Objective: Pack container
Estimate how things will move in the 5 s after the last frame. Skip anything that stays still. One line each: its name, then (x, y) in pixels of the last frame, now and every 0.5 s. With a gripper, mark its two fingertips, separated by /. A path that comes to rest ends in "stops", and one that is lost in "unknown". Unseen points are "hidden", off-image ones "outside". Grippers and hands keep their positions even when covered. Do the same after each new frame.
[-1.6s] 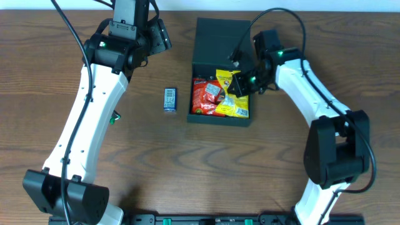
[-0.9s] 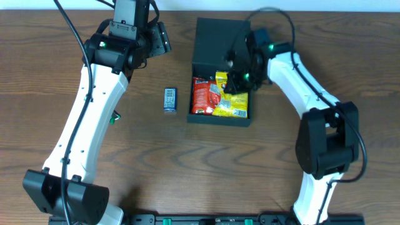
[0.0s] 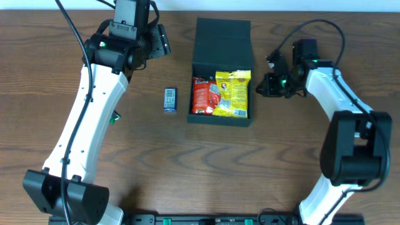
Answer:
dark green box with hinged lid: (221, 72) (216, 72) (211, 71) (208, 71) (208, 71) (211, 71) stops
yellow snack bag: (232, 94) (227, 93) (222, 93) (219, 92) (219, 92) (222, 92) stops
red snack bag: (206, 97) (201, 96) (196, 96) (194, 96) (194, 96) (197, 97) stops
robot's left gripper: (136, 44)/(162, 37) (135, 47)/(161, 41) (135, 47)/(161, 42) (131, 57)/(156, 54) (141, 91)/(167, 90) (155, 100)/(178, 101) (160, 101)/(178, 102) (159, 103)/(174, 104) (160, 104)/(171, 104) (157, 75)/(168, 76) (197, 70)/(208, 73)
robot's right gripper: (257, 91)/(257, 91) (243, 93)/(243, 93) (242, 79)/(242, 79) (242, 81)/(242, 81) (261, 53)/(276, 56) (261, 53)/(276, 56) (261, 54)/(276, 57) (261, 55)/(276, 58) (261, 55)/(277, 58) (266, 52)/(282, 55) (283, 46)/(299, 51)

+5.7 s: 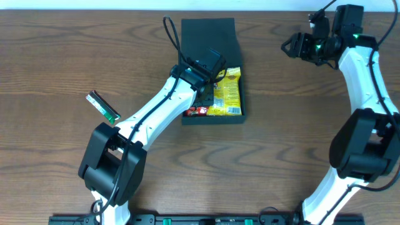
slim green and black pack: (103, 107) (103, 107) (103, 107) (103, 107) (103, 107) (103, 107) (103, 107) (105, 104) (109, 100) (131, 82) (168, 86)
robot's left gripper: (192, 98)/(203, 98) (186, 96)/(206, 95) (119, 90)/(139, 82) (98, 116)/(113, 102) (95, 119)/(110, 104) (96, 113)/(113, 98) (103, 116)/(115, 105) (106, 113)/(114, 105) (108, 111)/(114, 106) (135, 74)/(142, 71) (212, 82)/(219, 83)
robot's right gripper: (283, 47)/(299, 52) (283, 47)/(299, 52) (283, 47)/(299, 52) (283, 48)/(299, 52) (283, 48)/(299, 52) (283, 48)/(299, 52) (283, 48)/(299, 52) (283, 48)/(299, 52) (283, 47)/(299, 51) (288, 44)/(305, 48) (304, 49)/(320, 56)

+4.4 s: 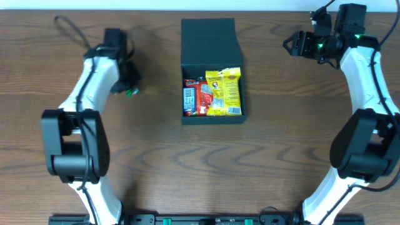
dark green box with hinged lid: (212, 71) (212, 71) (212, 71) (212, 71) (212, 71) (210, 71) (208, 72) (205, 72) (200, 72) stops
yellow snack bag: (224, 92) (224, 92) (224, 92) (224, 92) (224, 92) (222, 92) (220, 92) (217, 93) (212, 94) stops
red snack bag: (199, 97) (199, 97) (199, 97) (199, 97) (199, 97) (197, 97) (194, 97) (191, 97) (185, 98) stops
small blue packet: (189, 100) (189, 100) (189, 100) (189, 100) (189, 100) (188, 100) (185, 100) (182, 100) (176, 100) stops
slim green and black pack: (123, 81) (161, 85) (199, 89) (206, 90) (206, 91) (204, 91) (202, 91) (199, 91) (194, 92) stops
robot's left gripper: (123, 86)/(129, 83) (205, 77)/(212, 77) (210, 89)/(216, 90) (201, 93)/(216, 94) (192, 69)/(199, 68) (137, 69)/(138, 68) (128, 73)/(129, 72) (128, 74)/(129, 74) (128, 74)/(129, 74) (129, 62)/(129, 62) (144, 55)/(144, 55)
robot's right gripper: (285, 44)/(302, 48) (304, 49)/(320, 55) (303, 51)/(319, 58) (302, 51)/(318, 58) (309, 54)/(310, 54) (268, 73)/(268, 73) (240, 88)/(240, 88) (239, 89)/(239, 89) (231, 91)/(231, 91) (243, 78)/(243, 78) (239, 51)/(239, 51)

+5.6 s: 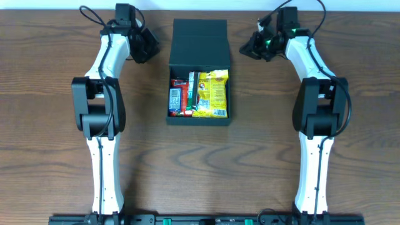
dark green box with hinged lid: (199, 72) (199, 72) (199, 72) (200, 68) (200, 66) (199, 64) (198, 62) (198, 61) (198, 61) (198, 63) (198, 67)
robot's left gripper: (158, 49)/(159, 48) (164, 52)/(165, 52) (172, 50)/(172, 49) (171, 31)/(171, 31) (174, 17)/(174, 17) outside (134, 5)/(135, 5) (163, 18)/(163, 18) (166, 22)/(166, 22) (169, 34)/(169, 34) (167, 42)/(167, 42)
robot's right gripper: (241, 51)/(241, 51) (235, 58)/(235, 58) (223, 54)/(223, 54) (227, 46)/(227, 46) (228, 34)/(228, 34) (228, 33)/(228, 33) (226, 33)/(226, 33) (225, 24)/(225, 24) stops

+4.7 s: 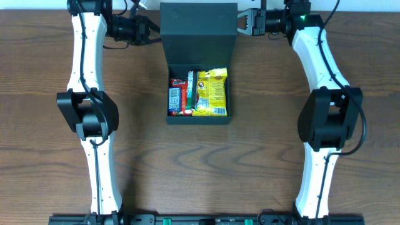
dark green box with hinged lid: (198, 64) (198, 75) (198, 95) stops
robot's left gripper: (168, 38)/(168, 38) (166, 42)/(166, 42) (159, 28)/(159, 28) (134, 1)/(135, 1) outside (98, 74)/(99, 75) (94, 128)/(133, 133) (85, 138)/(124, 140) (95, 143)/(127, 140) (95, 147)/(125, 141) (95, 146)/(125, 140)
robot's right gripper: (224, 23)/(224, 23) (224, 23)/(224, 23) (229, 19)/(229, 19) outside (261, 6)/(261, 6) (306, 83)/(312, 81) (276, 122)/(312, 115) (274, 159)/(308, 155) stops

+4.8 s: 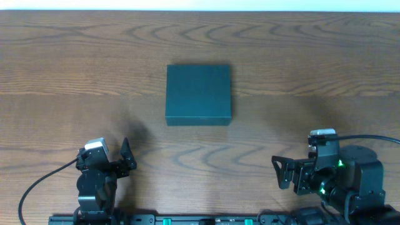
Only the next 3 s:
robot's right gripper: (274, 159)/(307, 155) (274, 159)/(307, 155) (277, 152)/(313, 147) (278, 155)/(313, 146) (270, 158)/(301, 151) stops

